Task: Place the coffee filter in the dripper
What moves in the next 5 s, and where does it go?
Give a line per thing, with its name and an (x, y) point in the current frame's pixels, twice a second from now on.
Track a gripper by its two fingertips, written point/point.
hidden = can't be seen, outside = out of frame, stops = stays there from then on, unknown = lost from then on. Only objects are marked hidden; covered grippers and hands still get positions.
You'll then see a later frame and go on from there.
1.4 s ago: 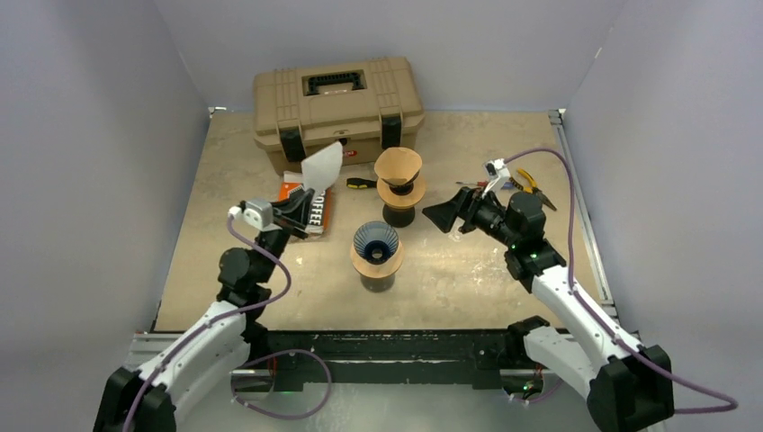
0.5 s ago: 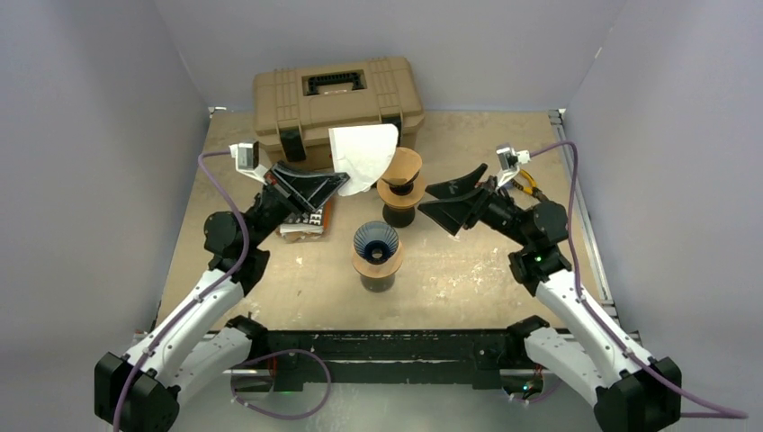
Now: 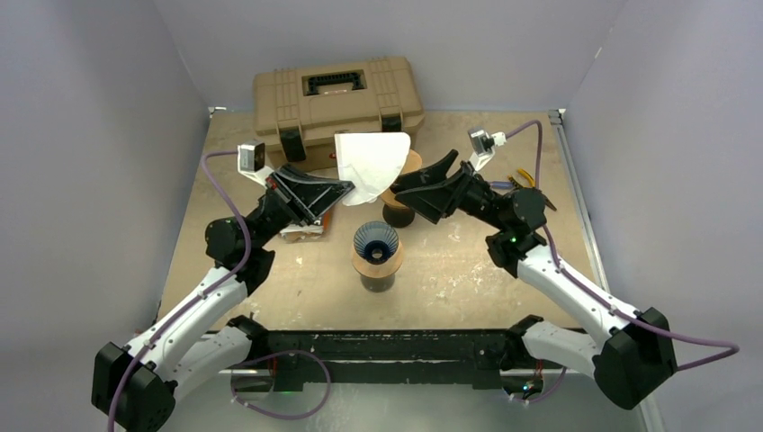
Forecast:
white paper coffee filter: (371, 164) (378, 167) (385, 170) (387, 171) (388, 178) (391, 201) (390, 205) (390, 205) (391, 205) hidden hidden
robot's left gripper: (352, 182)/(352, 182) (361, 189)/(361, 190) (368, 191)/(365, 196) (360, 187)/(372, 197) (327, 177)/(356, 187) (317, 175)/(350, 188) (346, 181)/(377, 200) (387, 194)/(421, 224) (372, 193)/(401, 214) (366, 195)/(382, 204) (371, 200)/(372, 200)
robot's right gripper: (396, 194)/(396, 179) (388, 183)/(385, 171) (384, 178)/(384, 178) (390, 167)/(390, 167) (391, 178)/(391, 178) (397, 205)/(397, 205) (393, 207)/(393, 207) (383, 199)/(384, 198) (383, 198)/(383, 198) (385, 196)/(385, 196) (384, 196)/(390, 193)

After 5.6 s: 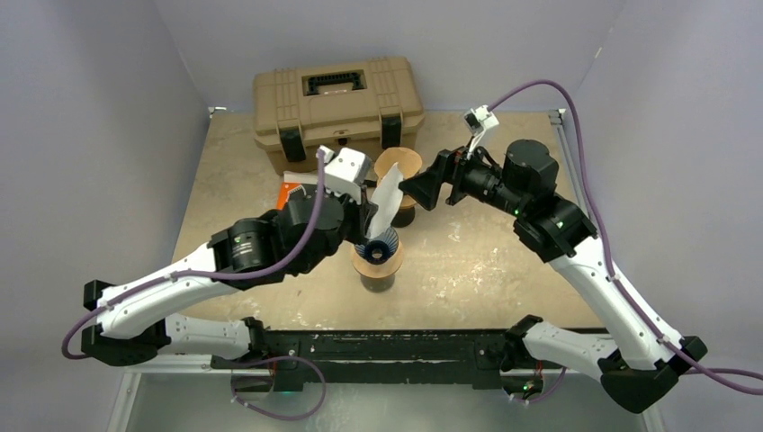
white paper coffee filter: (384, 202) (384, 210) (385, 208) (382, 200) (382, 207) (382, 213) (380, 217) (380, 238) (381, 245) (376, 241) (371, 229)
robot's left gripper: (376, 205)/(377, 205) (378, 215)/(380, 216) (381, 212)/(382, 212) (380, 205)/(381, 205) (375, 206)/(376, 206) (364, 206)/(366, 206) (368, 210)/(369, 210) (370, 227)/(372, 228) (373, 242)/(375, 242) (365, 227)/(366, 227) (366, 222)/(367, 222)
robot's right gripper: (400, 182)/(426, 168) (396, 187)/(421, 171) (383, 198)/(410, 183) (373, 201)/(402, 187) (381, 200)/(409, 189) (387, 199)/(418, 187) (388, 197)/(421, 181) (383, 204)/(414, 184) (383, 207)/(413, 188) (382, 208)/(413, 191) (380, 209)/(409, 194)

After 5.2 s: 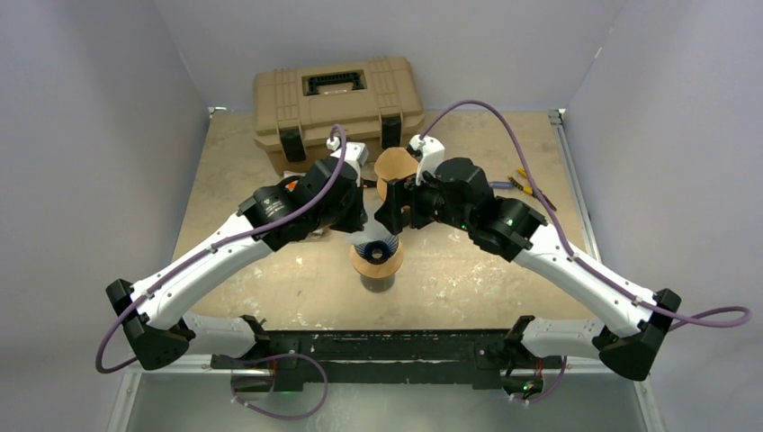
robot's left gripper: (365, 217)/(367, 218) (361, 214)/(363, 215) (361, 211)/(363, 212) (366, 214)/(367, 215) (372, 219)/(374, 220) (361, 215)/(375, 218) (356, 220)/(374, 225) (351, 225)/(369, 231) stops
robot's right gripper: (376, 214)/(405, 200) (380, 223)/(408, 208) (387, 230)/(415, 214) (391, 241)/(419, 223) (384, 240)/(412, 222) (380, 234)/(408, 218) (375, 237)/(402, 222) (375, 238)/(400, 224) (375, 243)/(398, 230) (377, 247)/(398, 234) (379, 249)/(398, 237)

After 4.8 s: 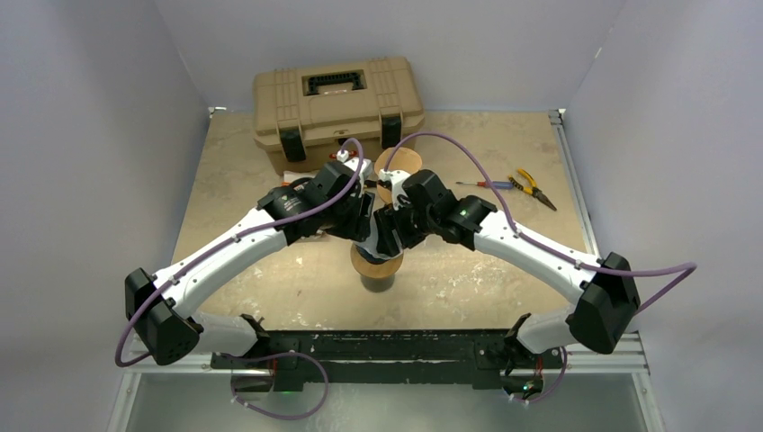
robot's right gripper: (378, 248)/(398, 236) (379, 250)/(398, 237) (379, 238)/(404, 223) (376, 235)/(402, 221) (374, 237)/(399, 224) (371, 241)/(395, 227) (373, 243)/(397, 228) (373, 244)/(397, 229) (374, 249)/(398, 233) (371, 242)/(397, 224) (373, 228)/(401, 210)

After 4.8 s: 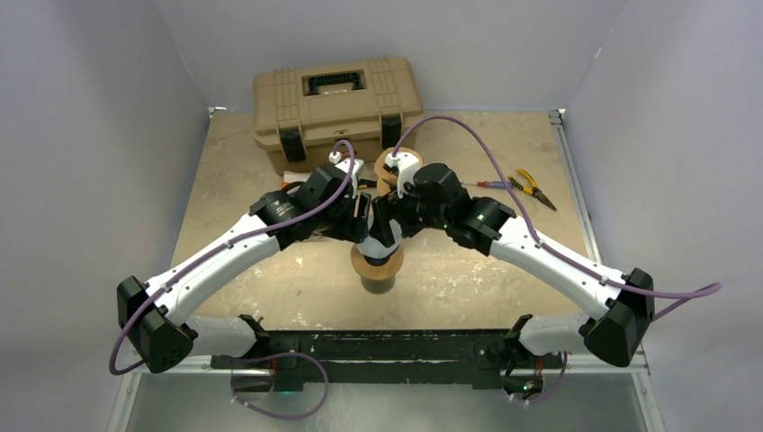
robot's left gripper: (343, 227)/(367, 233) (345, 224)/(371, 231) (346, 222)/(378, 231) (333, 212)/(366, 218) (325, 219)/(354, 223) (323, 219)/(353, 223) (333, 213)/(359, 219) (332, 224)/(358, 230) (332, 225)/(358, 230) (340, 210)/(366, 217) (342, 201)/(368, 207)
robot's right gripper: (371, 232)/(398, 213) (382, 212)/(409, 196) (392, 211)/(414, 198) (395, 222)/(413, 211) (397, 224)/(411, 215) (396, 228)/(409, 220) (396, 228)/(409, 220) (396, 230)/(409, 223) (397, 232)/(409, 225) (398, 228)/(413, 216) (401, 219)/(419, 207)

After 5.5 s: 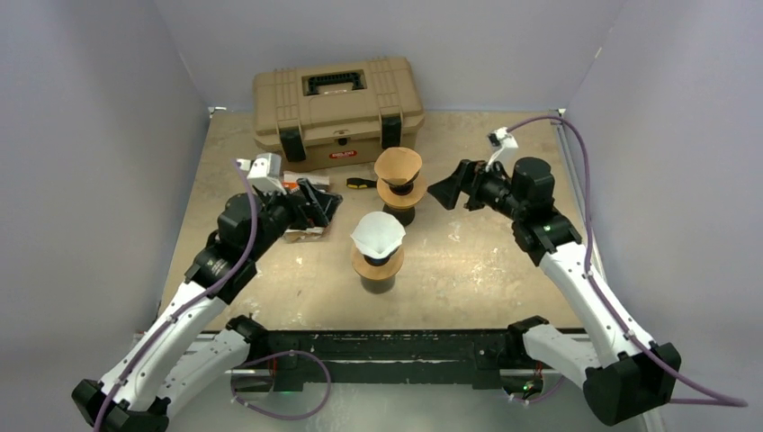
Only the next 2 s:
robot's left gripper: (309, 196)/(340, 196) (271, 216)/(306, 207) (250, 232)/(286, 221) (248, 223)/(284, 220) (258, 203)/(292, 205)
robot's right gripper: (429, 187)/(455, 184) (470, 196)/(503, 203) (492, 196)/(526, 207) (495, 195)/(529, 204) (494, 190)/(528, 196)

